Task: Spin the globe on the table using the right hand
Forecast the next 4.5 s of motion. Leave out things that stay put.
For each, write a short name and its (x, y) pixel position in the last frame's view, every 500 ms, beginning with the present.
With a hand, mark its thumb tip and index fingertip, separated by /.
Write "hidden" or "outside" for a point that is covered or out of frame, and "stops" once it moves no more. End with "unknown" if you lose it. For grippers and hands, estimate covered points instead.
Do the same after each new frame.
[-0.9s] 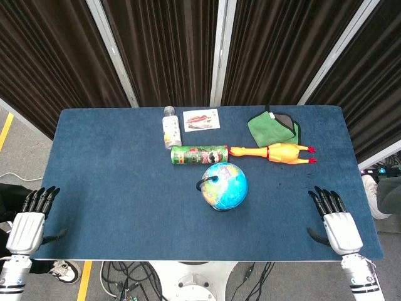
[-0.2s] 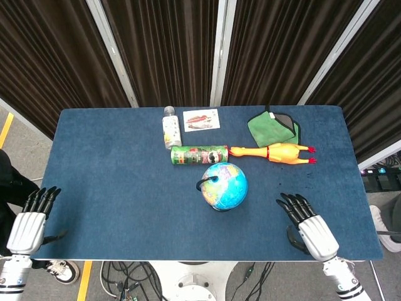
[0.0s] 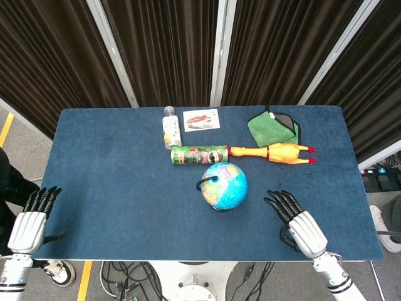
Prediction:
right robot hand: (283, 227)/(264, 199) (264, 220)/(242, 196) (260, 201)/(241, 176) (268, 186)/(249, 161) (266, 214)/(244, 190) (264, 204)/(243, 179) (273, 188)/(254, 163) (270, 215)/(248, 190) (264, 218)/(241, 194) (272, 189)/(254, 166)

